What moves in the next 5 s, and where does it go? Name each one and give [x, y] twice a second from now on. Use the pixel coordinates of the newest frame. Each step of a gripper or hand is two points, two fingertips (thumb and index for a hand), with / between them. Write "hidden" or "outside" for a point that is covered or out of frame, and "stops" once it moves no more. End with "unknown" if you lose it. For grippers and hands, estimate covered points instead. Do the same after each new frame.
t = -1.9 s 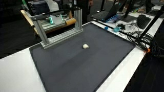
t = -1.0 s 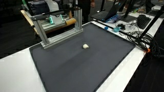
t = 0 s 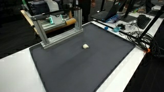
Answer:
gripper: outside outside outside outside [64, 0]/[74, 1] [64, 1]/[74, 1] [63, 1]/[73, 1] [66, 3]/[74, 3] [66, 5]/[74, 4] [66, 7]/[72, 6] [65, 6]/[71, 6]

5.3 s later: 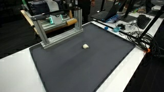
wooden roller with handle: [71, 17] [71, 17] [76, 17] [80, 18] [85, 18] [86, 25] [88, 32] [89, 38] [87, 40] [87, 42] [86, 43]
human hand: [92, 5]/[93, 6] [92, 5]/[93, 6] [94, 7]/[96, 8] [97, 8]/[99, 9] [100, 9]/[102, 10] outside outside outside outside outside outside
gripper: [66, 6]/[71, 6] [67, 6]/[71, 6] [67, 5]/[72, 5] [73, 5]/[78, 5] [83, 5]/[88, 5] [86, 10]/[90, 9] [89, 24]/[93, 23] [88, 27]/[92, 26] [86, 29]/[90, 28] [86, 32]/[90, 31] [85, 33]/[90, 32]

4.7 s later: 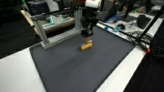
wooden roller with handle: [87, 43] [86, 42] [87, 41] [86, 41] [85, 41] [84, 41] [82, 40] [83, 35] [85, 35] [85, 37] [84, 37]
gripper: [86, 33]/[90, 32] [85, 32]/[89, 32] [85, 31]/[90, 31] [86, 30]/[91, 29] [83, 31]/[88, 30] [83, 31]/[88, 30] [82, 31]/[87, 31] [83, 27]/[87, 26] [84, 25]/[88, 24] [85, 31]/[89, 30] [84, 31]/[89, 30]

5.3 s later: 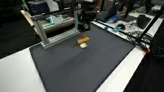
wooden roller with handle: [84, 37] [82, 38] [81, 40] [84, 41] [84, 42] [86, 43] [91, 46] [92, 44] [86, 44] [82, 42] [81, 38]
gripper: [82, 27]/[87, 27] [82, 30]/[87, 29] [81, 33]/[86, 32] [84, 33]/[89, 32] [84, 33]/[89, 32] [85, 35]/[90, 34] [89, 38]/[95, 37] [90, 32]/[96, 31] [85, 35]/[90, 34] [82, 33]/[87, 33] [80, 33]/[85, 32]

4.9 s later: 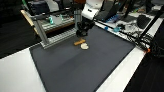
wooden roller with handle: [80, 40] [82, 31] [85, 31] [89, 32] [90, 34] [86, 38] [83, 41] [81, 43] [83, 42] stops
gripper: [80, 33]/[85, 33] [82, 22]/[86, 20] [89, 16]/[91, 14] [89, 19]/[91, 17] [94, 22]/[93, 19] [88, 27]/[86, 23] [88, 30]/[86, 28] [85, 32]/[83, 29] [87, 31]/[85, 28] [89, 32]/[86, 30] [90, 32]/[87, 30]

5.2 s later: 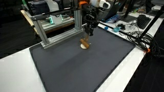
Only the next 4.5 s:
wooden roller with handle: [86, 41] [88, 40] [88, 38] [87, 40] [85, 42] [84, 42] [83, 43] [79, 44] [82, 38] [81, 22]
gripper: [91, 31]/[88, 29] [92, 31]/[89, 28] [92, 27]/[89, 24] [90, 30]/[88, 27] [90, 32]/[87, 30] [89, 33]/[86, 30] [88, 33]/[85, 30] [84, 35]/[82, 33] [86, 31]/[85, 29] [83, 5]/[84, 4]

